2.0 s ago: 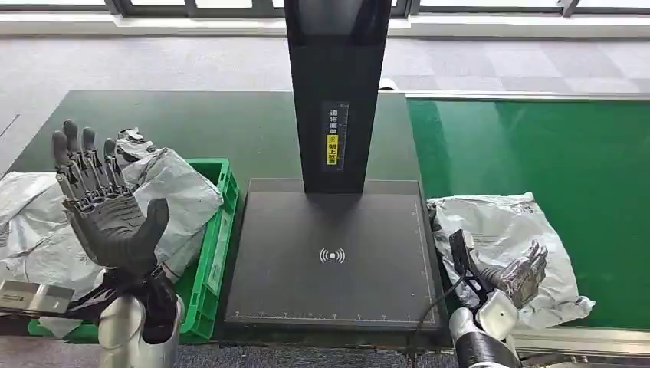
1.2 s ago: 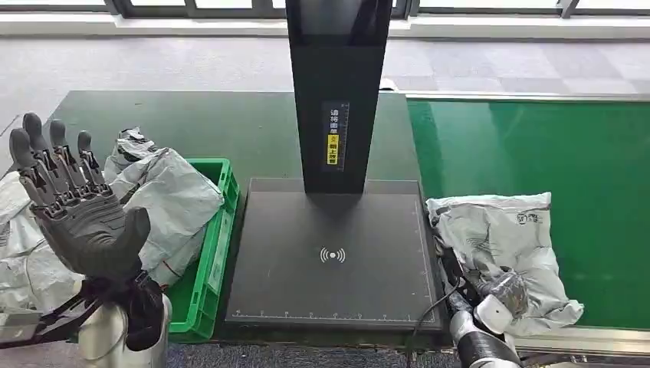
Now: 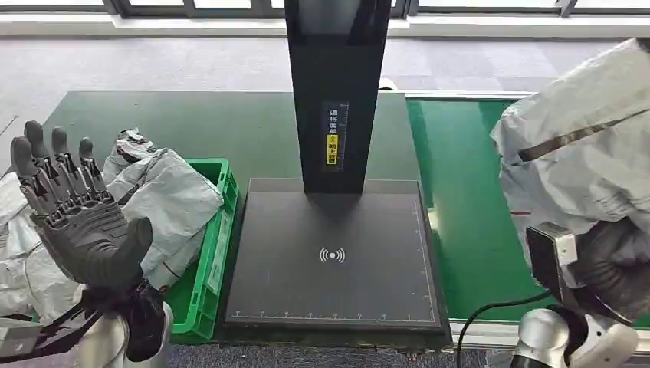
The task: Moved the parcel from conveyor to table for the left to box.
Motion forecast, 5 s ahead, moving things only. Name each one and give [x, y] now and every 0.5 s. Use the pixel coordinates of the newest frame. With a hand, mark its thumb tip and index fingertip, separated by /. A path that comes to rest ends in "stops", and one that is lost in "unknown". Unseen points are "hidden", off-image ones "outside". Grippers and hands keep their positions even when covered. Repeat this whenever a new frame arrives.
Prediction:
grey plastic mailer parcel: [589, 168] [449, 127] [367, 168] [337, 190] [322, 206] [319, 215] [343, 212] [346, 227] [349, 241] [350, 246] [352, 246]
left robot hand: [142, 221]/[19, 140] [155, 218]/[42, 139] [158, 218]/[47, 138] [161, 219]/[53, 137] [164, 219]/[59, 138] [175, 218]/[73, 136] [213, 214]/[115, 127] [224, 214]/[129, 127] [232, 215]/[139, 128] [266, 229]/[204, 148] [315, 253]/[300, 187]
right robot hand: [609, 224]/[640, 216] [477, 193]/[518, 175] [399, 209]/[424, 186] [370, 222]/[407, 176] [379, 236]/[430, 161] [411, 247]/[468, 154] [431, 244]/[504, 154] [407, 229]/[473, 164] [390, 225]/[451, 177] [387, 233]/[445, 188] [386, 232]/[442, 189]

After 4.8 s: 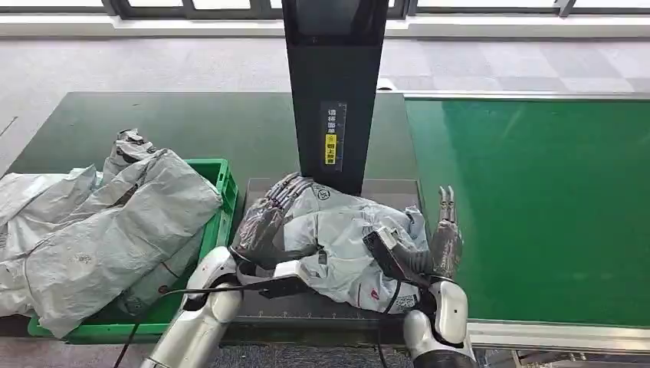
grey plastic mailer parcel: [350, 247] [354, 245] [354, 246] [356, 248] [327, 232] [206, 164] [157, 151] [157, 163] [171, 185] [155, 195] [117, 203]
left robot hand: [316, 249]/[298, 177] [313, 258]/[304, 201] [313, 257]/[306, 218] [307, 257]/[306, 229] [269, 243]/[260, 213] [121, 198]/[79, 157] [67, 205]/[26, 177] [95, 204]/[51, 183] [135, 204]/[88, 186] [111, 214]/[67, 198] [56, 223]/[22, 206]
right robot hand: [386, 233]/[443, 189] [385, 230]/[440, 188] [384, 226]/[439, 186] [384, 225]/[441, 186] [392, 224]/[452, 185] [419, 219]/[491, 178] [440, 217]/[526, 177] [459, 214]/[554, 178] [468, 212]/[569, 179] [468, 212]/[569, 179] [476, 214]/[579, 183]

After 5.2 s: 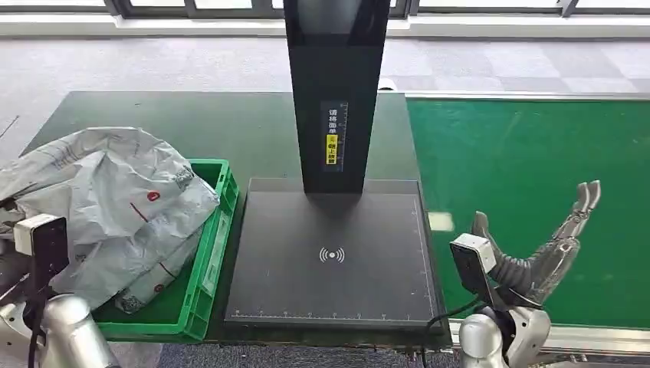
grey plastic mailer parcel: [100, 206] [107, 201] [101, 203] [96, 213] [96, 218] [103, 217] [109, 215] [124, 212] [144, 209] [140, 214] [137, 220]
left robot hand: [30, 226]/[2, 208] [57, 229]/[4, 221] [39, 238]/[0, 231] [26, 250]/[0, 241] [28, 252]/[0, 244] [56, 237]/[2, 228] [78, 224]/[3, 216] [113, 216]/[46, 197] [166, 211]/[112, 177] [171, 222]/[116, 193] [176, 234]/[121, 210]
right robot hand: [480, 215]/[584, 185] [484, 216]/[590, 186] [484, 216]/[591, 186] [484, 216]/[589, 186] [483, 216]/[586, 187] [475, 218]/[572, 188] [469, 220]/[561, 188] [470, 219]/[562, 188] [473, 219]/[567, 189] stops

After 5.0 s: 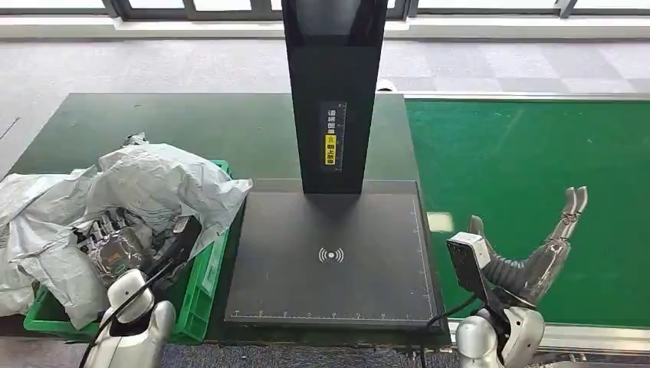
grey plastic mailer parcel: [137, 220] [144, 218] [148, 218] [147, 219] [145, 219] [144, 219] [144, 219] [144, 219] [144, 222] [133, 227] [128, 233]
left robot hand: [176, 234]/[121, 210] [185, 233]/[138, 204] [185, 242]/[140, 205] [177, 250]/[132, 208] [171, 252]/[126, 208] [166, 253]/[121, 207] [167, 253]/[129, 203] [163, 254]/[129, 203] [145, 252]/[110, 199] [122, 258]/[83, 204] [116, 266]/[53, 209]
right robot hand: [475, 219]/[571, 190] [482, 223]/[581, 196] [490, 231]/[591, 206] [495, 239]/[595, 216] [500, 247]/[599, 226] [505, 254]/[603, 236] [503, 258]/[598, 240] [501, 260]/[595, 242] [501, 263]/[594, 244] [497, 266]/[587, 246] [487, 268]/[571, 245]

